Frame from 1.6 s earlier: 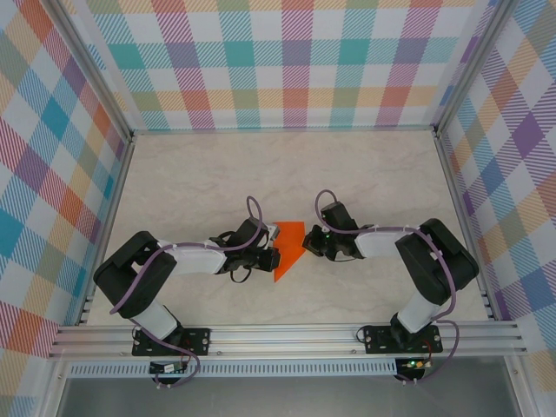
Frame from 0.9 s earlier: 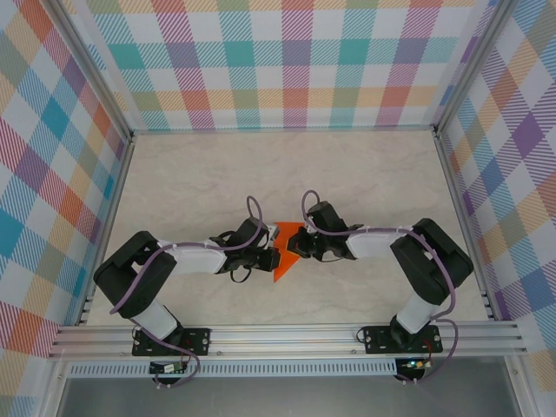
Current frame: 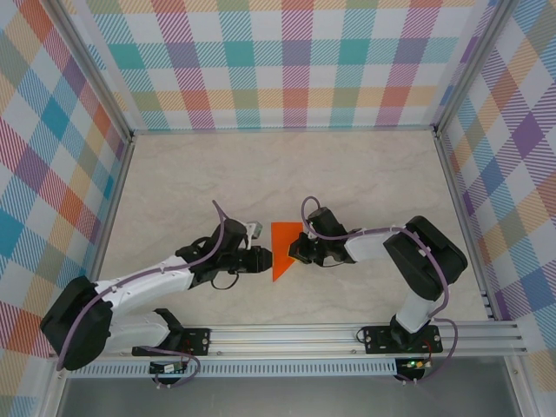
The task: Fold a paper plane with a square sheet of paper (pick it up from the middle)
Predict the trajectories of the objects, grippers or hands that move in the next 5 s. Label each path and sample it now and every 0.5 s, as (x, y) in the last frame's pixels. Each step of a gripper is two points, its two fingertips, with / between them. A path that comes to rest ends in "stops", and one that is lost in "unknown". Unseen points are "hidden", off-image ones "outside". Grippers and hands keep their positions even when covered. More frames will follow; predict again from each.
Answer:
robot's left gripper: (268, 259)/(272, 259) (280, 273)/(283, 272) (276, 274)/(278, 274) (276, 274)/(277, 274) (276, 274)/(276, 274) (276, 274)/(276, 274) (275, 274)/(275, 274) (273, 275)/(273, 275) (262, 281)/(263, 281) (275, 274)/(278, 274) (258, 286)/(261, 286)
robot's right gripper: (290, 254)/(290, 254) (290, 254)/(290, 254) (291, 254)/(291, 255) (282, 254)/(282, 254) (285, 261)/(285, 261) (302, 245)/(302, 245) (287, 248)/(287, 248) (286, 257)/(287, 257) stops

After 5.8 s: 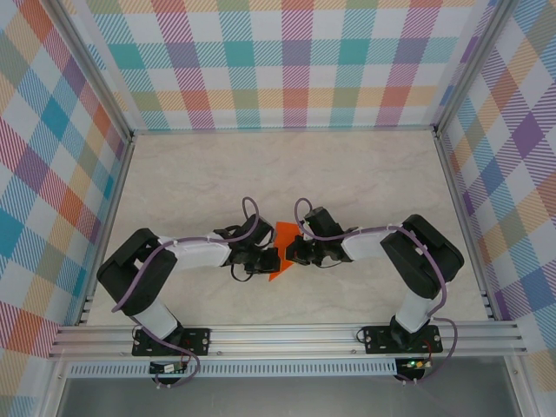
orange folded paper: (287, 247) (287, 247) (287, 247) (281, 253) (279, 255) (281, 255) stops
robot's left gripper: (276, 268)/(277, 268) (278, 268)/(278, 268) (277, 268)/(277, 268) (263, 281)/(264, 281) (264, 267)/(268, 267) stops
robot's right gripper: (286, 257)/(286, 257) (284, 254)/(284, 254) (295, 256)/(296, 256) (303, 248)/(309, 250) (293, 257)/(301, 261) (290, 260)/(298, 265) (297, 258)/(307, 264) (296, 260)/(304, 266) (293, 256)/(299, 262) stops

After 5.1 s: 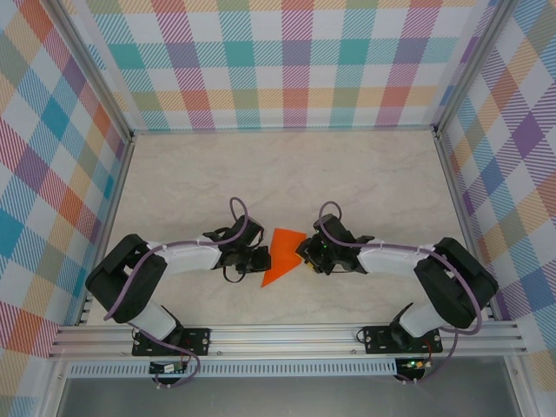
robot's left gripper: (267, 266)/(268, 265) (268, 265)/(268, 265) (268, 265)/(269, 265) (259, 260)/(267, 260) (261, 270)/(280, 275) (266, 270)/(281, 276) (265, 273)/(276, 277) (266, 272)/(276, 276) (265, 274)/(275, 277) stops
robot's right gripper: (298, 253)/(305, 261) (294, 255)/(301, 262) (290, 249)/(298, 255) (286, 243)/(291, 247) (283, 240)/(290, 244) stops

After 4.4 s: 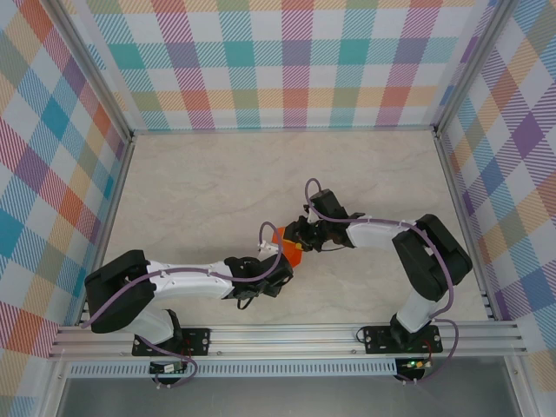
robot's left gripper: (262, 273)/(277, 278) (263, 276)/(274, 280) (263, 274)/(274, 278) (261, 271)/(276, 277) (265, 270)/(280, 277) (264, 271)/(276, 276) (266, 269)/(278, 274) (267, 272)/(277, 276) (267, 272)/(276, 276) (269, 273)/(273, 275) (275, 275)/(276, 276)
robot's right gripper: (283, 239)/(288, 242) (283, 238)/(288, 242) (283, 238)/(288, 242) (283, 238)/(288, 242) (283, 238)/(288, 242) (283, 238)/(288, 242) (283, 238)/(288, 242) (283, 238)/(288, 242) (283, 238)/(288, 242) (283, 238)/(288, 242) (294, 230)/(307, 238)

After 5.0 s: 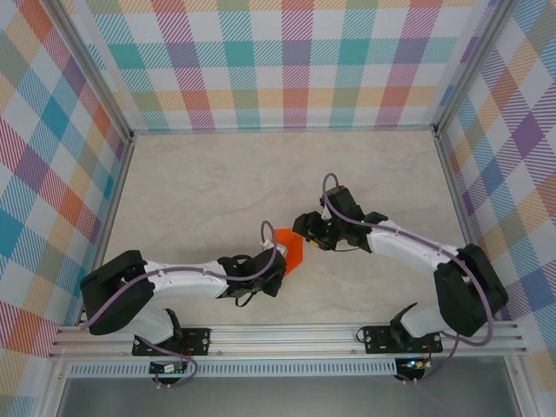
robot's right gripper: (294, 230)/(306, 238) (303, 245)/(308, 247) (293, 251)/(296, 253) (290, 251)/(294, 253) (277, 249)/(280, 251) (275, 248)/(278, 250) (279, 244)/(282, 246) (274, 250)/(277, 252) stops

